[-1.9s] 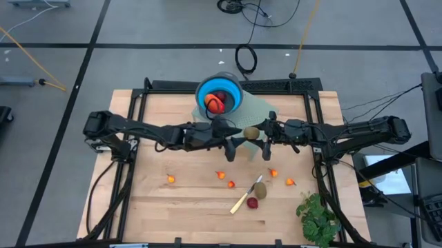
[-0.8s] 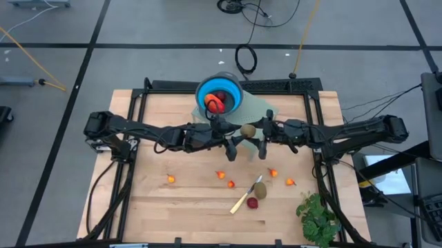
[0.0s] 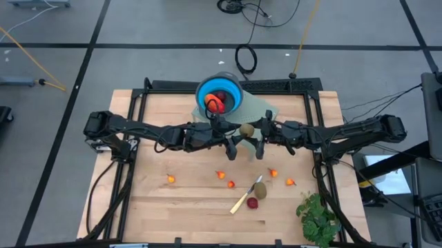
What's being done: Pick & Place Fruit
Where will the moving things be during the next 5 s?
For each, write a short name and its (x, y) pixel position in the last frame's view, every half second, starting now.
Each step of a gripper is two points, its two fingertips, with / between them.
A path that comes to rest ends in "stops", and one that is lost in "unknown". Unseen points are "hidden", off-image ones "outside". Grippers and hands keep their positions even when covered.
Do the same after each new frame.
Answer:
brown kiwi: (247, 130) (246, 130) (246, 130) (246, 130) (246, 132) (246, 132) (245, 131) (243, 126) (239, 119) stops
robot's left gripper: (243, 127)/(248, 135) (242, 125)/(250, 139) (243, 121)/(250, 135) (245, 125)/(249, 133) (245, 127)/(249, 134) (245, 127)/(249, 134) (245, 126)/(248, 134) (242, 120)/(246, 127) (236, 111)/(241, 119) stops
robot's right gripper: (240, 135)/(243, 125) (239, 136)/(242, 126) (239, 136)/(242, 126) (239, 136)/(242, 126) (239, 137)/(242, 126) (239, 139)/(243, 125) (240, 141)/(244, 126) (243, 142)/(247, 128) (248, 137)/(249, 131) (259, 138)/(259, 137) (273, 137)/(273, 137)

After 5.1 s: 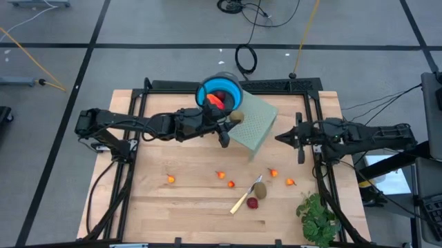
brown kiwi: (237, 116) (237, 116) (237, 115) (238, 109) (239, 106) (236, 102) (228, 92) (221, 81) (223, 81) (226, 84) (226, 87)
robot's left gripper: (235, 111)/(240, 119) (235, 111)/(240, 119) (235, 109)/(239, 116) (234, 102)/(238, 103) (234, 100)/(238, 99) (233, 97)/(237, 95) (226, 89)/(232, 89) (217, 74)/(225, 78) (219, 74)/(226, 81) (227, 81)/(232, 89) (225, 83)/(230, 90)

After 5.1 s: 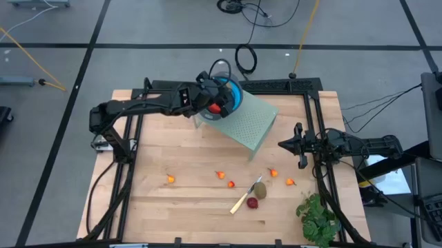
brown kiwi: (226, 87) (225, 89) (225, 92) (226, 95) (228, 96) (229, 96) (229, 97) stops
robot's left gripper: (225, 83)/(231, 91) (227, 85)/(232, 91) (224, 89)/(230, 94) (226, 90)/(232, 94) (229, 92)/(235, 96) (229, 92)/(235, 96) (228, 91)/(236, 98) (224, 86)/(232, 93) (220, 94)/(225, 100) (222, 101)/(224, 104) (225, 113)/(226, 113)

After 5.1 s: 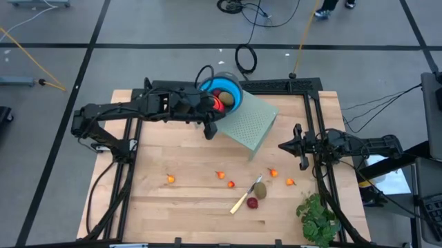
robot's left gripper: (225, 114)/(225, 115) (223, 118)/(223, 118) (201, 122)/(201, 123) (188, 126)/(188, 126) (181, 130)/(181, 130) (176, 134)/(176, 135) (175, 138)/(175, 139) stops
robot's right gripper: (279, 146)/(279, 146) (276, 151)/(276, 151) (274, 155)/(274, 155) (267, 163)/(267, 163) (262, 171)/(262, 171) (255, 182)/(255, 182) (253, 193)/(253, 193) (258, 193)/(259, 192) (262, 194)/(266, 189) (263, 203)/(267, 197) (262, 203)/(266, 197)

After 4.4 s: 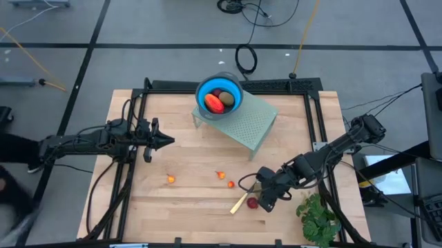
robot's right gripper: (263, 202)/(267, 197) (263, 203)/(266, 197) (259, 200)/(267, 190) (257, 199)/(268, 187) (259, 198)/(270, 187) (260, 197)/(271, 188) (256, 194)/(267, 185) (256, 193)/(266, 183) (253, 198)/(263, 187) stops

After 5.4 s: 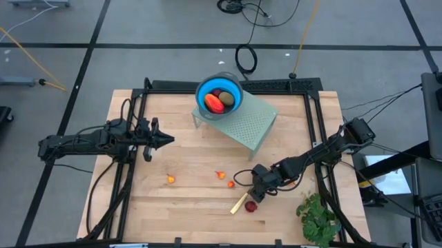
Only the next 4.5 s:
robot's right gripper: (254, 196)/(264, 186) (257, 193)/(263, 187) (259, 195)/(265, 190) (258, 193)/(264, 188) (252, 186)/(257, 181) (245, 185)/(248, 180) (244, 185)/(248, 180) (244, 181)/(245, 172) (246, 182)/(243, 171) (245, 176)/(241, 166)

